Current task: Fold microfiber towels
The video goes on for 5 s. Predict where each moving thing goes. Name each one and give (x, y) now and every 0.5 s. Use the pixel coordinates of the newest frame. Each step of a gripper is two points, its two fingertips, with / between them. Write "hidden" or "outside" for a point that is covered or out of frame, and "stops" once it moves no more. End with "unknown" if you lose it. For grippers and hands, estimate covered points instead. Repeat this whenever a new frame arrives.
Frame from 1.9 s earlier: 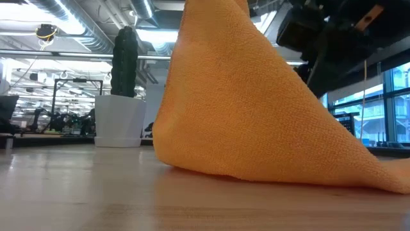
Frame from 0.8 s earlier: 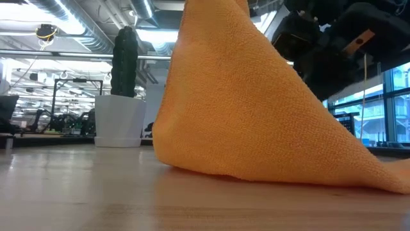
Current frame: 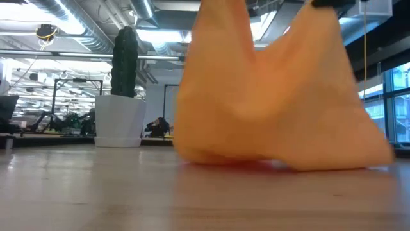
orange microfiber towel: (277, 98) (272, 59) (265, 82) (258, 105) (252, 118) (247, 131) (243, 142) (259, 149) (256, 158) stops
robot's left gripper: outside outside outside (172, 4)/(172, 4) (151, 36)/(151, 36) (168, 103)/(168, 103) (148, 112)/(148, 112) (159, 137)/(159, 137) (150, 121)/(152, 127) (168, 40)/(175, 38) (240, 29)/(243, 25)
robot's right gripper: (313, 6)/(313, 6) outside outside outside outside (329, 109)/(329, 109) (299, 107)/(299, 107) (290, 118)/(290, 118) (288, 117)/(290, 114) (313, 70)/(307, 76) (317, 30)/(302, 40)

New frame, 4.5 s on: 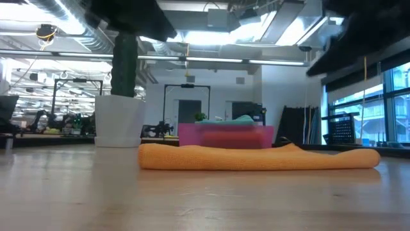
orange microfiber towel: (256, 158) (256, 158) (256, 158) (256, 158) (256, 158) (256, 158) (257, 158) (254, 154) (241, 137) (254, 132) (254, 135)
robot's left gripper: (168, 40)/(175, 38) (240, 29)/(243, 25) (211, 24)/(211, 23) (158, 9)/(158, 8) outside outside (171, 5)/(171, 5) (171, 11)/(171, 10) (163, 46)/(157, 45) (159, 118)/(148, 124) (171, 148)/(164, 160)
robot's right gripper: (313, 70)/(307, 76) (317, 30)/(302, 40) (275, 49)/(269, 54) (228, 51)/(219, 56) (162, 117)/(161, 111) (147, 162)/(153, 147) (156, 166)/(157, 160) (158, 159)/(158, 159) (191, 104)/(191, 104) (221, 84)/(221, 84) (222, 85)/(222, 85)

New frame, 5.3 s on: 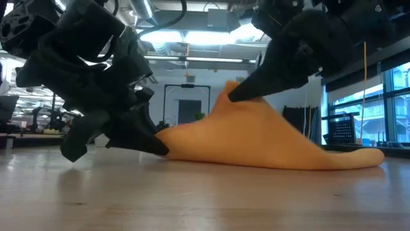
orange microfiber towel: (255, 138) (255, 141) (256, 144) (256, 140) (250, 120) (235, 95) (230, 72) (222, 76) (218, 106) (222, 132) (219, 145)
robot's left gripper: (168, 151)/(167, 153) (172, 142)/(172, 142) (172, 146)/(172, 146) (170, 148)/(170, 148) (170, 108)/(170, 108) (180, 26)/(180, 26) outside (171, 24)/(171, 24) (126, 68)/(126, 68) (169, 105)/(169, 105) (177, 130)/(177, 130)
robot's right gripper: (230, 97)/(229, 98) (232, 91)/(231, 99) (217, 109)/(221, 112) (223, 111)/(223, 111) (249, 51)/(249, 52) (244, 29)/(244, 29) outside (259, 7)/(259, 7) (313, 55)/(313, 55) (276, 95)/(276, 95) (262, 132)/(262, 132)

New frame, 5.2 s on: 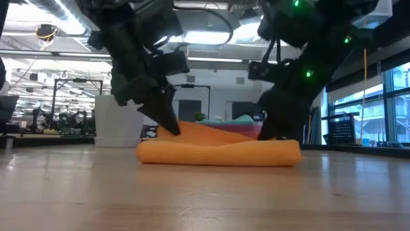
orange microfiber towel: (218, 148) (217, 150) (217, 152) (216, 153) stops
robot's left gripper: (177, 134)/(177, 134) (182, 125)/(180, 127) (194, 91)/(191, 91) (171, 135)/(166, 137) (144, 159)/(138, 163) (152, 147)/(147, 152) (189, 84)/(186, 87) (202, 133)/(192, 148) (210, 140)/(198, 166) (213, 154)/(196, 177) (207, 157)/(194, 172)
robot's right gripper: (261, 143)/(261, 142) (266, 122)/(270, 120) (270, 115)/(272, 113) (252, 131)/(252, 131) (268, 144)/(268, 144) (280, 144)/(280, 144) (252, 115)/(252, 115) (251, 121)/(251, 121) stops

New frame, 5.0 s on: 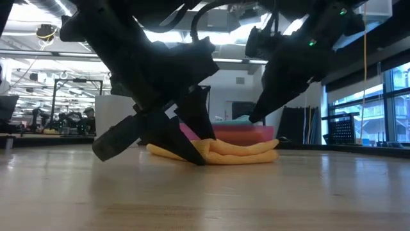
orange microfiber towel: (213, 151) (210, 152) (203, 149) (191, 142) (187, 141) (189, 142) (200, 141) (199, 138) (187, 135) (166, 130) (148, 112)
robot's left gripper: (207, 157)/(194, 172) (201, 165)/(200, 165) (183, 154)/(183, 154) (154, 128)/(154, 128) (159, 123)/(159, 123) (159, 123)/(159, 123) (166, 130)/(166, 130) (132, 134)/(132, 134) (106, 104)/(106, 104) (106, 110)/(106, 110) (65, 69)/(65, 69)
robot's right gripper: (252, 121)/(252, 121) (281, 122)/(277, 120) (294, 131)/(274, 119) (261, 169)/(251, 145) (238, 163)/(234, 144) (243, 165)/(240, 155) (255, 143)/(255, 142) (259, 140)/(259, 139) (270, 138)/(269, 138) (223, 127)/(223, 127) (231, 73)/(230, 74)

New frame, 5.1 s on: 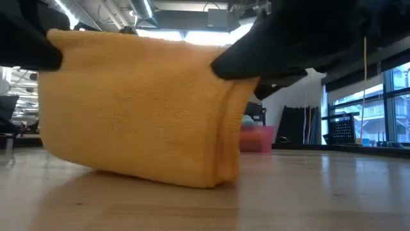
orange microfiber towel: (144, 108) (142, 149) (156, 147) (169, 147) (176, 145) (177, 145) (177, 146) (177, 148) stops
robot's left gripper: (60, 64)/(60, 64) (114, 133)/(114, 133) (127, 140)/(127, 140) (140, 139)/(139, 140) (151, 114)/(149, 115) (157, 109)/(155, 109) (159, 147)/(160, 151) (160, 104)/(155, 105) (175, 130)/(165, 145) (176, 148)/(167, 165) (170, 158)/(170, 158)
robot's right gripper: (223, 68)/(223, 69) (201, 131)/(201, 131) (213, 146)/(213, 146) (217, 142)/(219, 142) (226, 125)/(231, 124) (211, 117)/(216, 118) (213, 152)/(219, 151) (215, 156)/(221, 154) (215, 157)/(221, 156) (215, 158)/(221, 156) (220, 144)/(224, 141)

